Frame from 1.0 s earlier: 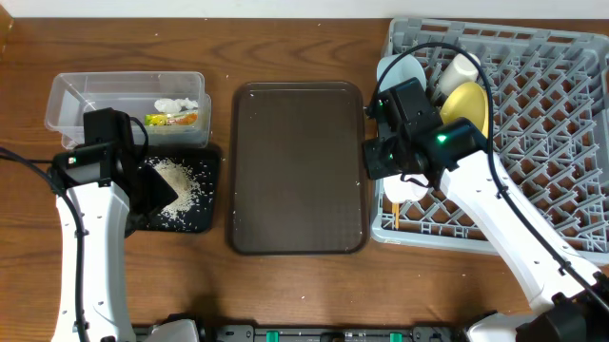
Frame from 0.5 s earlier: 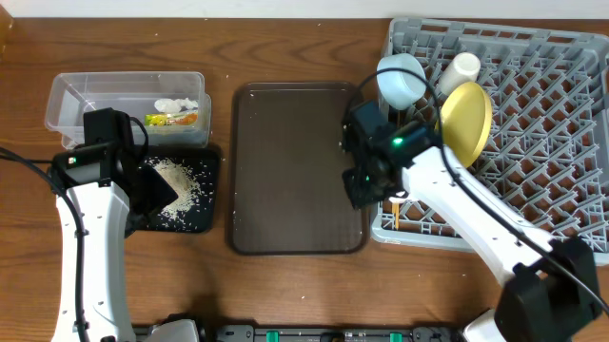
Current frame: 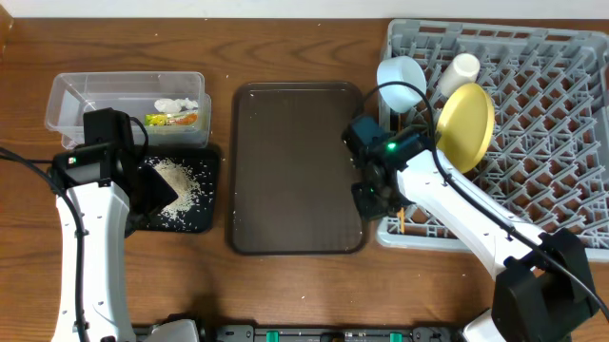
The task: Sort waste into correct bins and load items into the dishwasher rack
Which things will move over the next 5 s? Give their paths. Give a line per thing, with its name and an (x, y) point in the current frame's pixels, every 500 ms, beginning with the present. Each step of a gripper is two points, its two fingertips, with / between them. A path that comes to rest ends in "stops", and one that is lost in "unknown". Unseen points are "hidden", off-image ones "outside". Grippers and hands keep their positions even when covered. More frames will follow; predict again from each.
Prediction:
robot's left gripper: (137, 220)/(163, 200) (137, 220)/(163, 200) (137, 220)/(163, 200) (139, 221)/(165, 201) (168, 196)/(196, 183) (193, 215)/(223, 209) (170, 208)/(204, 203) (167, 233)/(201, 230) stops
robot's right gripper: (379, 211)/(379, 211) (395, 220)/(395, 220) (401, 218)/(401, 218) (393, 199)/(393, 199) (410, 153)/(420, 154) (443, 166)/(461, 169) (451, 183)/(505, 185) (455, 211)/(511, 211) (455, 214)/(511, 214) (456, 215)/(512, 216) (463, 213)/(521, 212)

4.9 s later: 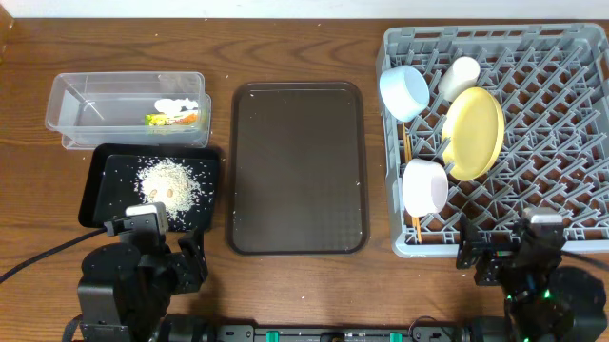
robot's left gripper: (167, 233)/(201, 230) (167, 233)/(201, 230) (167, 233)/(201, 230) (167, 233)/(201, 230) (167, 233)/(201, 230) (167, 233)/(201, 230) (167, 233)/(201, 230) (163, 236)/(198, 232) (166, 211)/(198, 207) (172, 186)/(203, 185) (179, 194)/(209, 193)
robot's right gripper: (462, 217)/(521, 216) (452, 195)/(509, 188) (439, 197)/(491, 191) (449, 194)/(502, 193) stops

